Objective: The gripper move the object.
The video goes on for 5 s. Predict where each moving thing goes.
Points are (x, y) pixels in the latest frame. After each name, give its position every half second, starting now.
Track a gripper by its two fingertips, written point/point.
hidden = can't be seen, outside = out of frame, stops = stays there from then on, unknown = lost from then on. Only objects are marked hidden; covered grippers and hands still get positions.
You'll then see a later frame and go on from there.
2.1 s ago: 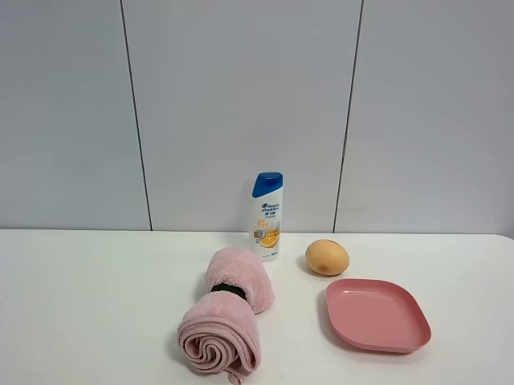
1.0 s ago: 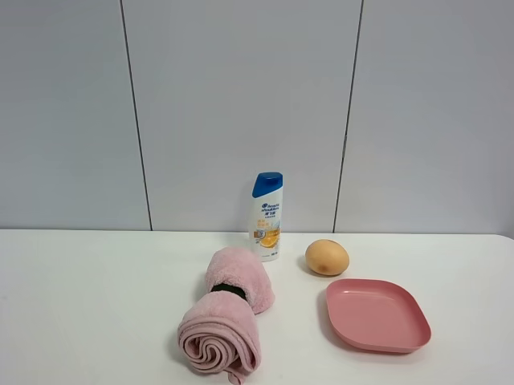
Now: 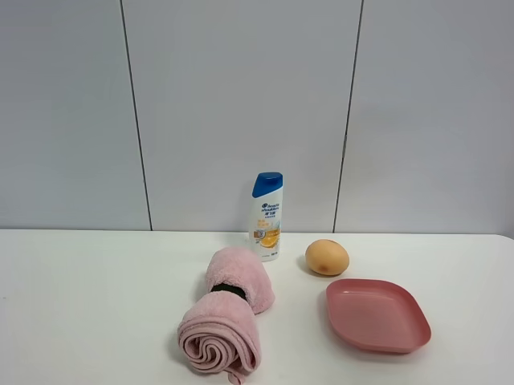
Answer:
yellow-orange oval fruit: (327, 257) (327, 257) (327, 257) (327, 257) (327, 257) (327, 257) (327, 257) (327, 257) (328, 257) (333, 239) (331, 200)
black robot gripper: outside (347, 170)/(401, 155) (333, 230)/(375, 203) (335, 239)/(375, 211) (325, 243)/(376, 232) (312, 250)/(367, 251) (306, 245)/(359, 249) (306, 255)/(355, 259) (320, 257)/(343, 255) (326, 240)/(348, 237) (323, 202)/(348, 194)

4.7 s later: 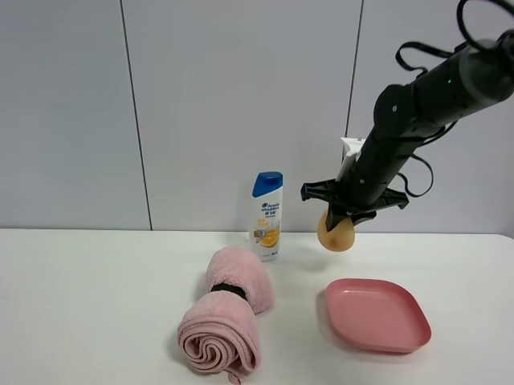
yellow-orange oval fruit: (336, 229) (329, 183) (214, 175) (125, 203) (131, 269) (144, 286) (153, 299) stops
black robot gripper: (328, 230)/(351, 226) (320, 186)/(347, 176) (204, 179)/(233, 166) (115, 207)/(142, 192) (122, 271)/(143, 255) (136, 290)/(154, 272) (134, 315)/(166, 281) (124, 236)/(168, 204) (133, 152)/(187, 122) (247, 81)/(299, 56) (342, 22)/(394, 0)

